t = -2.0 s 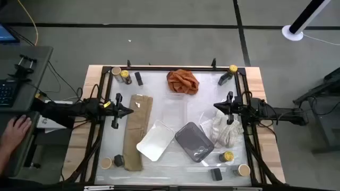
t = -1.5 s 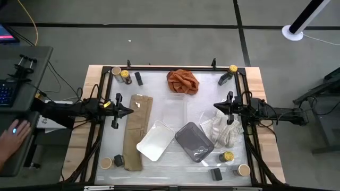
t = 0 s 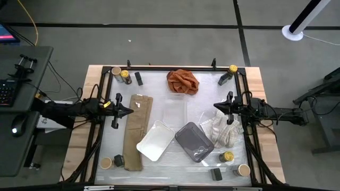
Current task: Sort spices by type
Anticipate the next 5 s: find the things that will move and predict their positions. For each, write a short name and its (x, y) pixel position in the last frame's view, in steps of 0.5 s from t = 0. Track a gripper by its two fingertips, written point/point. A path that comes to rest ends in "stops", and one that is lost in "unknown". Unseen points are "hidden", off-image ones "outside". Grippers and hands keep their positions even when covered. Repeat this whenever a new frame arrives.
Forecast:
robot's left gripper: (134, 111)/(134, 111) (134, 111)/(134, 111) (134, 111)/(134, 111) (134, 111)/(134, 111) (134, 111)/(134, 111) (134, 111)/(134, 111) (132, 110)/(132, 110) (132, 86)/(132, 86) (144, 78)/(144, 78) (144, 75)/(144, 75) (141, 68)/(142, 68)

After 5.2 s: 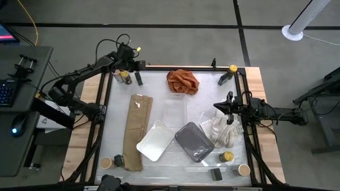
black rectangular spice tin: (139, 79) (139, 79) (139, 79) (139, 79) hidden hidden hidden hidden hidden (174, 101) (174, 101)
robot's left gripper: (140, 68)/(143, 68) (139, 69)/(146, 69) (132, 70)/(140, 70) (135, 75)/(143, 74) (136, 79)/(143, 77) (140, 77)/(143, 77) (163, 70)/(165, 72) (174, 101)/(174, 105) (174, 99)/(174, 104) (173, 90)/(174, 98) (167, 82)/(169, 89)

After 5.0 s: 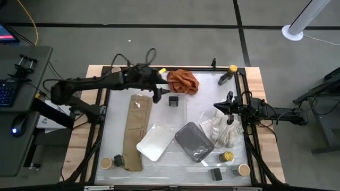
black rectangular spice tin: (224, 79) (224, 79) (224, 79) (224, 79) (224, 79) (217, 80) (209, 81) (195, 89) (178, 104) hidden (176, 108)
robot's left gripper: (168, 83)/(170, 90) (159, 85)/(162, 91) (159, 79)/(162, 84) (149, 82)/(152, 89) (147, 80)/(150, 86) (146, 79)/(149, 85) (145, 77)/(149, 83) (144, 76)/(149, 81) (146, 76)/(151, 81) stops
robot's right gripper: (213, 105)/(213, 105) (235, 79)/(234, 79) (217, 69)/(217, 69) (218, 76)/(224, 77) (220, 76)/(230, 81) (221, 77)/(229, 83) (222, 79)/(226, 79) (191, 91)/(193, 88) (174, 106)/(175, 103) (172, 110)/(172, 105) (174, 108)/(175, 101)

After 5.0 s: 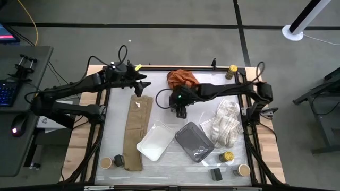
robot's left gripper: (147, 77)/(151, 83) (150, 83)/(152, 89) (150, 85)/(153, 91) (154, 97)/(156, 103) (155, 97)/(156, 104) (154, 100)/(155, 107) (154, 100)/(155, 107) (152, 101)/(153, 108) (141, 115)/(141, 122) (139, 113)/(139, 121) (142, 107)/(144, 114)
robot's right gripper: (174, 108)/(175, 100) (189, 121)/(192, 114) (212, 163)/(220, 160) (219, 180)/(227, 177) (215, 173)/(224, 171) (214, 175)/(223, 174) (214, 175)/(220, 174) (202, 160)/(205, 156) (180, 112)/(182, 109) (179, 116)/(180, 112) (180, 117)/(179, 112)

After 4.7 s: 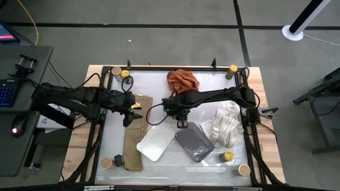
robot's left gripper: (142, 109)/(143, 116) (142, 106)/(144, 113) (140, 106)/(142, 113) (134, 126)/(131, 134) (128, 145)/(120, 151) (130, 155)/(122, 160) (130, 154)/(122, 160) (125, 159)/(117, 164) (128, 158)/(119, 163) (127, 152)/(119, 158) (126, 154)/(117, 159)
robot's right gripper: (180, 117)/(180, 113) (177, 116)/(176, 109) (180, 112)/(179, 103) (179, 110)/(183, 102) (180, 117)/(184, 109) (184, 120)/(187, 111) stops

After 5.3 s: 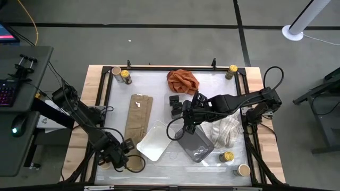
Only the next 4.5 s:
dark green rectangular spice tin: hidden hidden hidden hidden hidden (180, 116) (179, 114) (175, 114) (174, 115) (172, 115)
robot's left gripper: (124, 154)/(116, 158) (125, 154)/(117, 158) (126, 155)/(118, 159) (124, 149)/(120, 152) (149, 115)/(147, 120) (177, 113)/(177, 117) (173, 113)/(173, 117) (171, 110)/(171, 114) stops
robot's right gripper: (184, 118)/(188, 109) (183, 117)/(187, 109) (183, 117)/(187, 109) (184, 117)/(188, 108) (192, 104)/(198, 96) (196, 101)/(203, 94) stops

